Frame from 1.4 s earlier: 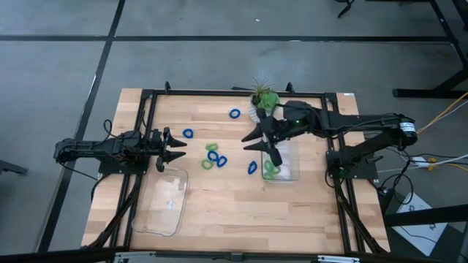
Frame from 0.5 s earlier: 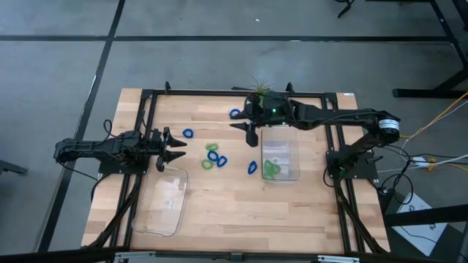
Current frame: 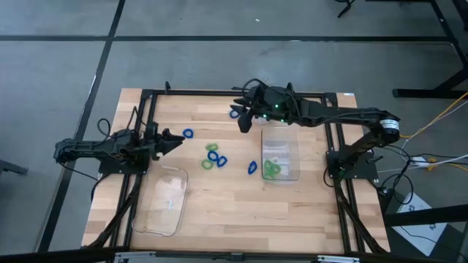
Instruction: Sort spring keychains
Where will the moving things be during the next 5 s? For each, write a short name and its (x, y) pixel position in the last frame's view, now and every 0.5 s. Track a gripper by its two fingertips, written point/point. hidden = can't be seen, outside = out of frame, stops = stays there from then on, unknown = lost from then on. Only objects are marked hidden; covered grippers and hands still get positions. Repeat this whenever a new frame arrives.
robot's left gripper: (185, 138)/(183, 142) (185, 139)/(184, 144) (189, 127)/(191, 133) (182, 125)/(185, 129) (180, 125)/(186, 130) (182, 127)/(188, 134) (184, 130)/(189, 134) (186, 132)/(186, 132) (188, 127)/(188, 127) stops
robot's right gripper: (231, 104)/(234, 99) (228, 110)/(231, 106) (229, 118)/(231, 113) (234, 123)/(236, 118) stops

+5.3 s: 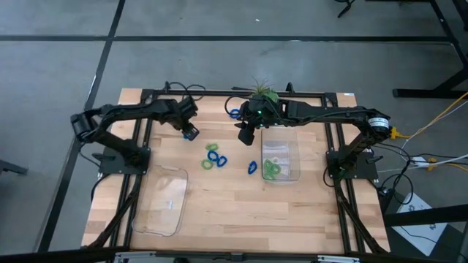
blue spring keychain: (188, 134) hidden hidden (189, 134) (191, 129) (189, 120) (187, 126) (182, 149) (173, 176) (168, 192) (169, 195)
robot's left gripper: (186, 126)/(190, 130) (183, 131)/(188, 136) (186, 134)/(188, 136) (187, 134)/(187, 134) (190, 127)/(190, 127) (188, 118)/(188, 118) (186, 123)/(186, 123) (184, 149)/(184, 150) (174, 177)/(174, 177) (167, 192)/(167, 192) (168, 196)/(168, 197)

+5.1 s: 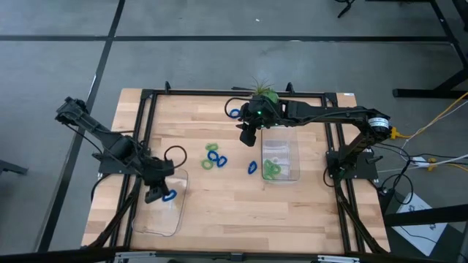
blue spring keychain: (169, 195) (167, 195) (165, 194) (165, 203) (165, 211) stops
robot's left gripper: (169, 194)/(169, 194) (170, 189)/(170, 189) (165, 193)/(165, 194) (160, 188)/(160, 193) (168, 186)/(168, 191) (176, 180)/(177, 185) (181, 175)/(182, 179) (186, 166)/(189, 169) (195, 156)/(197, 159) (197, 147)/(199, 150) (203, 143)/(205, 146)
robot's right gripper: (236, 124)/(238, 119) (236, 124)/(238, 119) (236, 124)/(238, 119) (236, 124)/(238, 119) (229, 128)/(230, 123) (247, 134)/(247, 128) (269, 130)/(270, 124) (289, 124)/(289, 120) (296, 122)/(297, 117) (295, 127)/(297, 123) (295, 126)/(297, 122)

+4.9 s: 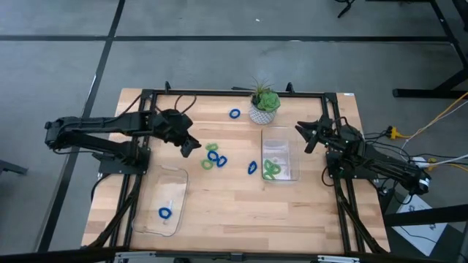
green spring keychain: (212, 147) (212, 147) (212, 147) (212, 147) (212, 147) (212, 147) hidden hidden hidden hidden (244, 139)
robot's left gripper: (199, 143)/(202, 146) (213, 137)/(215, 140) (213, 130)/(215, 132) (216, 116)/(218, 120) (219, 125)/(221, 128) (212, 128)/(215, 131) (211, 134)/(213, 138) (211, 142)/(212, 147) (211, 145)/(211, 147) (219, 144)/(219, 144) (245, 138)/(245, 138)

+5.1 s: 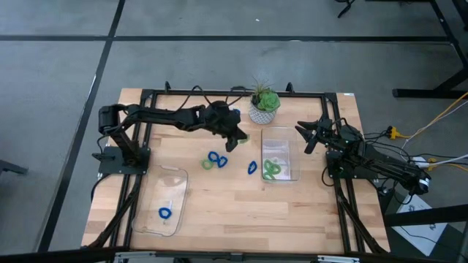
green spring keychain: (244, 139) (252, 134) (265, 130) (271, 142) (274, 146) (277, 140) (279, 137) (276, 150) stops
robot's left gripper: (248, 136)/(248, 137) (256, 131)/(256, 131) (269, 129)/(269, 129) (276, 144)/(276, 145) (277, 144)/(277, 146) (279, 137)/(279, 138) (282, 134)/(282, 135) (282, 132)/(282, 137) (280, 127)/(281, 132) (264, 116)/(265, 121) (240, 108)/(241, 112)

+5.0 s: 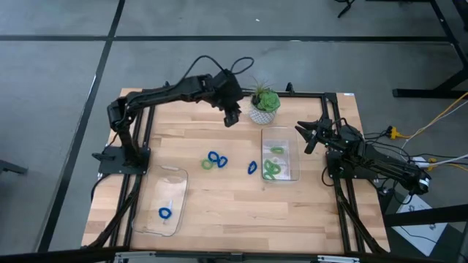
blue spring keychain: (214, 156) (214, 156) (214, 156) (214, 156) (214, 156) (214, 156) (214, 156) (214, 156) (214, 152) (214, 148) (214, 144)
robot's left gripper: (240, 108)/(241, 112) (233, 113)/(234, 116) (217, 135)/(217, 139) (217, 147)/(217, 151) (219, 152)/(219, 156) (214, 150)/(213, 154) (216, 151)/(215, 155) (216, 152)/(215, 156) (214, 154)/(214, 156) (216, 153)/(216, 153) (215, 139)/(215, 140)

